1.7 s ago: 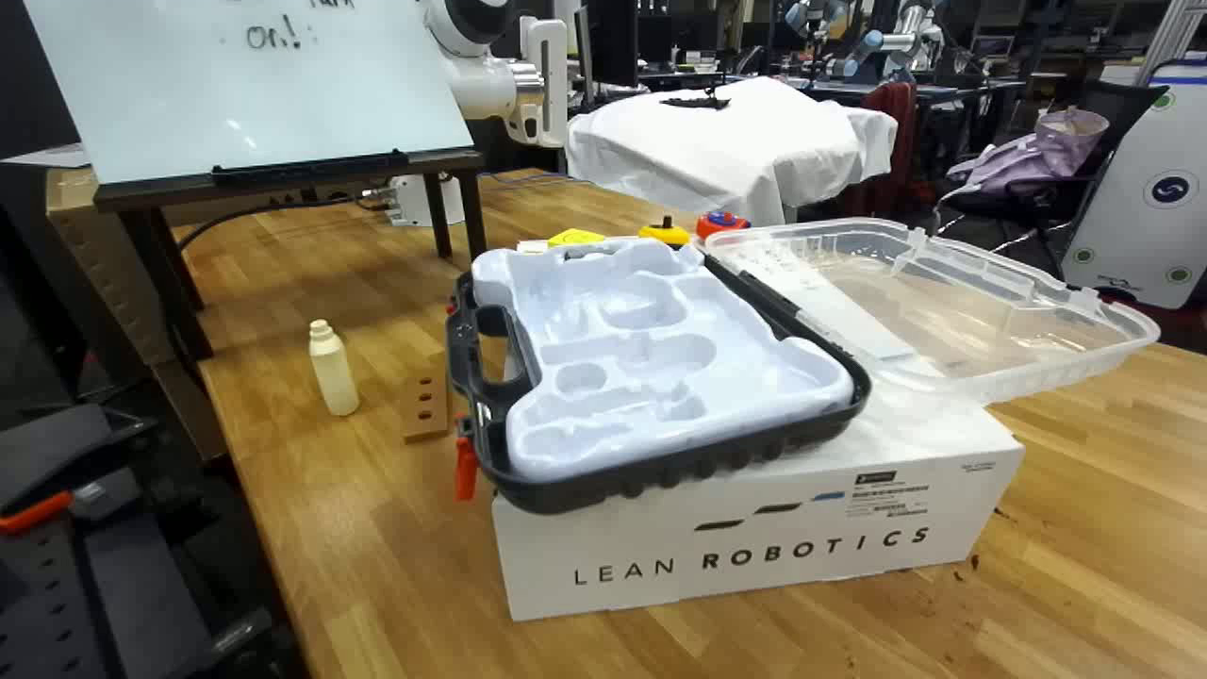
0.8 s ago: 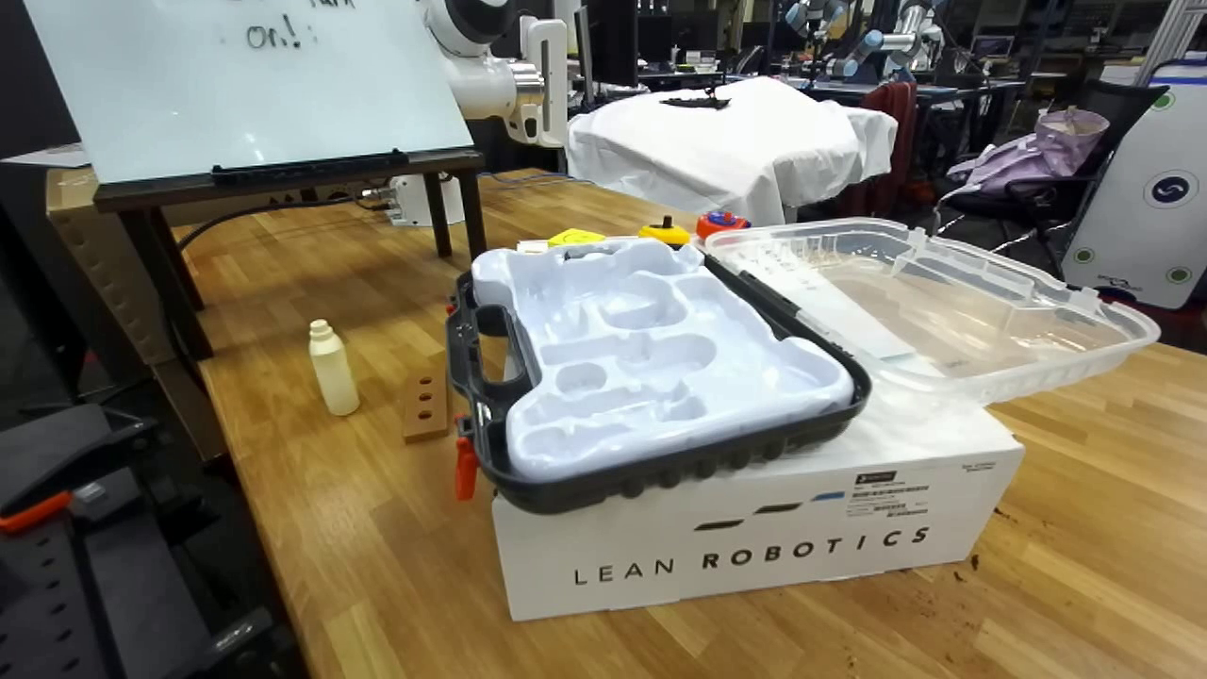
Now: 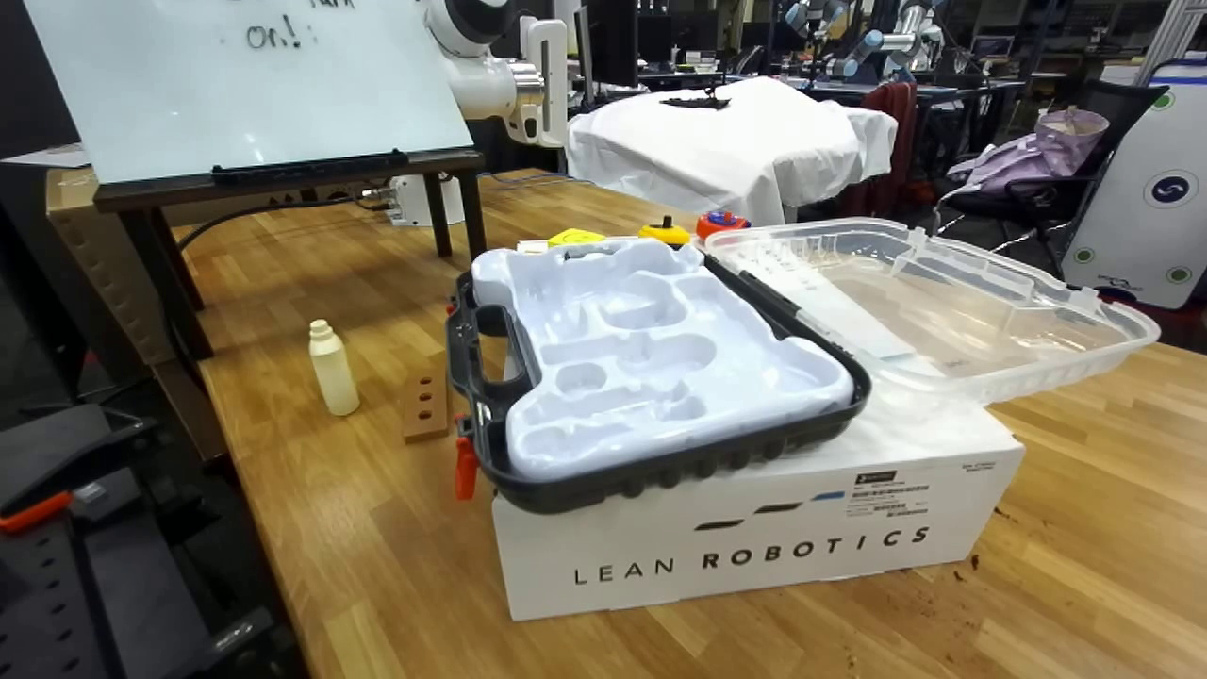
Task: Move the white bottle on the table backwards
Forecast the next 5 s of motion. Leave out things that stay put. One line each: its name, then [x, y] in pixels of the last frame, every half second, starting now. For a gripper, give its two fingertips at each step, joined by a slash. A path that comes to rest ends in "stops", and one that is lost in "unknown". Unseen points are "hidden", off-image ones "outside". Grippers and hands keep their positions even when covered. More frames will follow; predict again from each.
gripper: outside outside [354, 124]/[296, 102] [354, 119]/[296, 97] [345, 183]/[288, 158] [317, 277]/[267, 243] [319, 276]/[269, 243] [345, 292]/[284, 267] [325, 314]/[250, 282] [325, 315]/[247, 282] [342, 313]/[263, 285]

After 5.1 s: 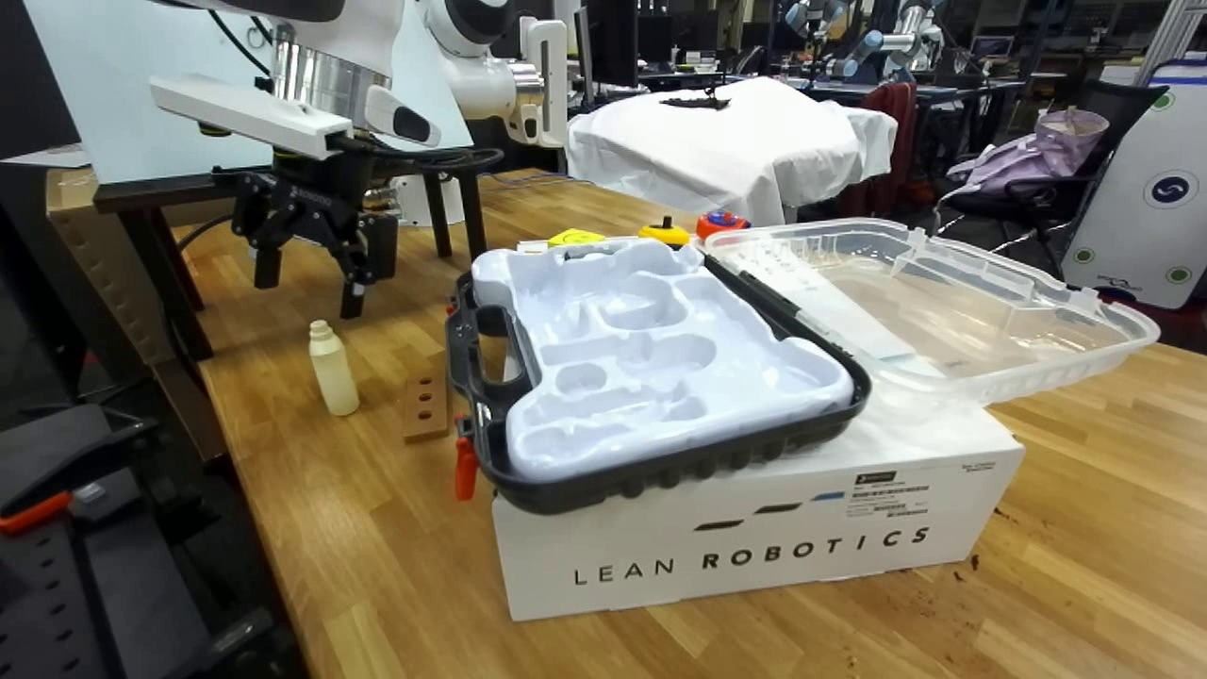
gripper: [349, 313]/[271, 286] [346, 335]/[265, 306] [349, 336]/[265, 309] [355, 339]/[263, 319] [352, 370]/[257, 348] [373, 363]/[282, 341] [373, 364]/[283, 343] [376, 365]/[286, 343] [382, 375]/[293, 351] [367, 379]/[309, 364] [353, 378]/[322, 370]

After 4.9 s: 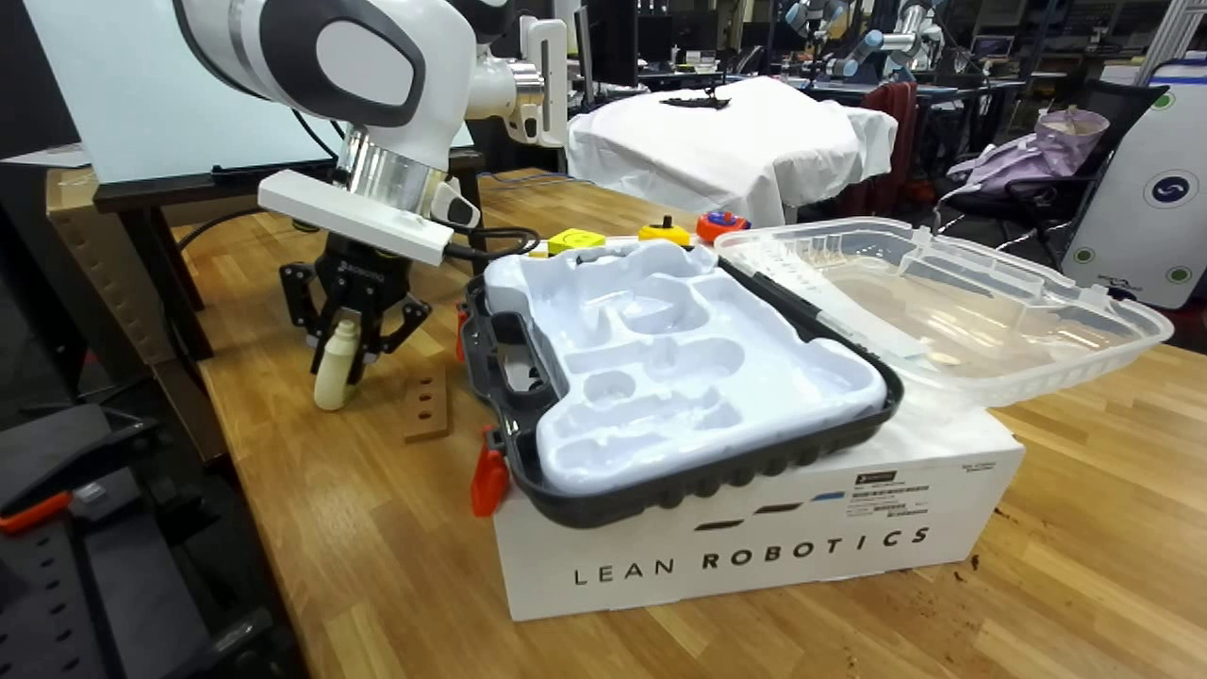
small white bottle: [336, 368] [353, 344] [371, 312] [386, 269] [382, 251] [377, 234] [387, 227] [426, 222] [466, 209] [476, 200] [477, 198]
gripper: [353, 379]/[322, 370] [365, 363]/[335, 356] [395, 321]/[364, 318] [403, 276]/[374, 274] [399, 239]/[370, 239] [392, 238]/[363, 237] [391, 240]/[363, 240] [447, 225]/[421, 225] [483, 226]/[459, 225] [491, 208]/[467, 208] [490, 208]/[467, 208]

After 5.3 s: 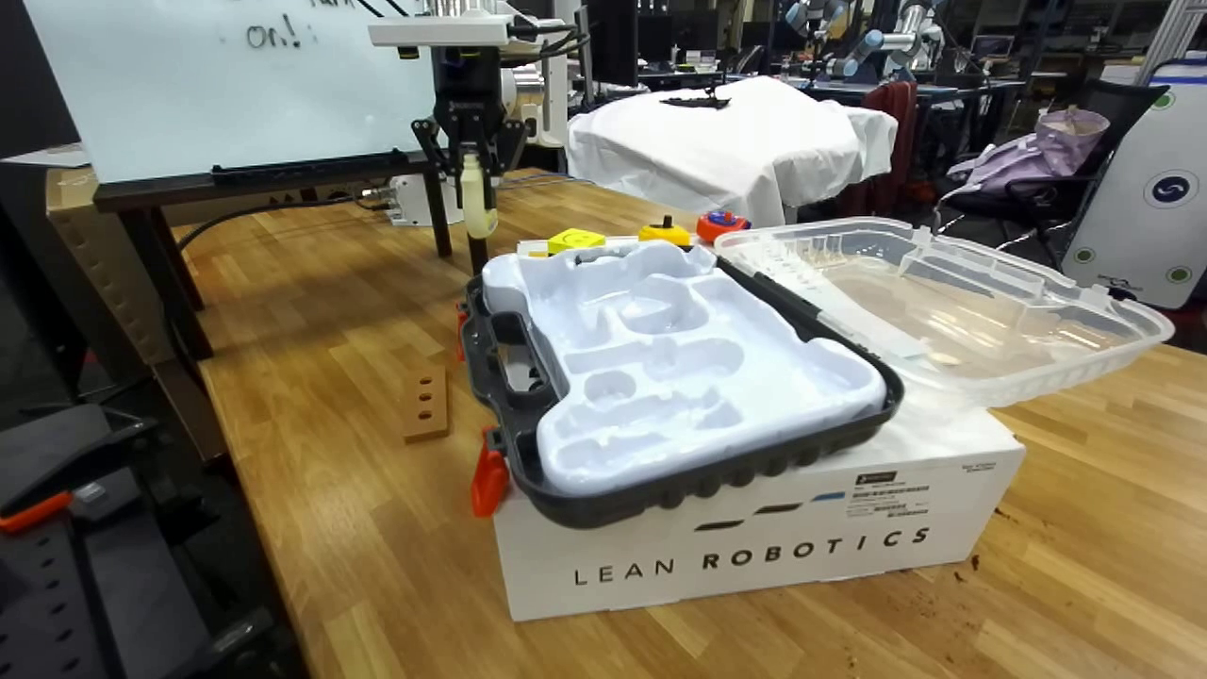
small white bottle: [477, 198] [510, 182] [551, 204] [559, 214] [562, 227] [565, 235] [566, 239] hidden hidden hidden hidden
gripper: [490, 208]/[467, 208] [527, 190]/[505, 191] [563, 215]/[542, 216] [574, 232]/[553, 233] [574, 251]/[554, 252] [576, 258]/[556, 257] [577, 264]/[557, 264] [583, 266]/[549, 265] [595, 243]/[539, 241] [601, 196]/[544, 197] [604, 161]/[545, 163]

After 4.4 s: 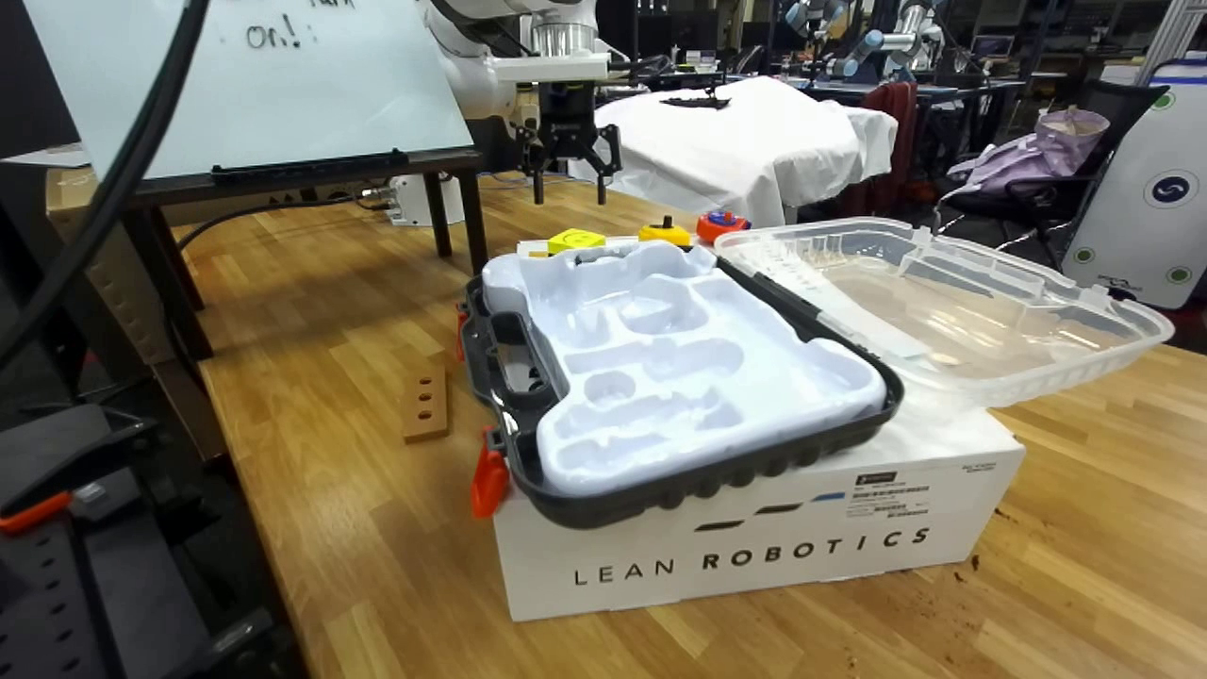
gripper: [600, 205]/[543, 205] [605, 165]/[547, 167] [583, 157]/[524, 155] [522, 148]/[462, 145] [426, 186]/[353, 179] [418, 182]/[343, 176] stops

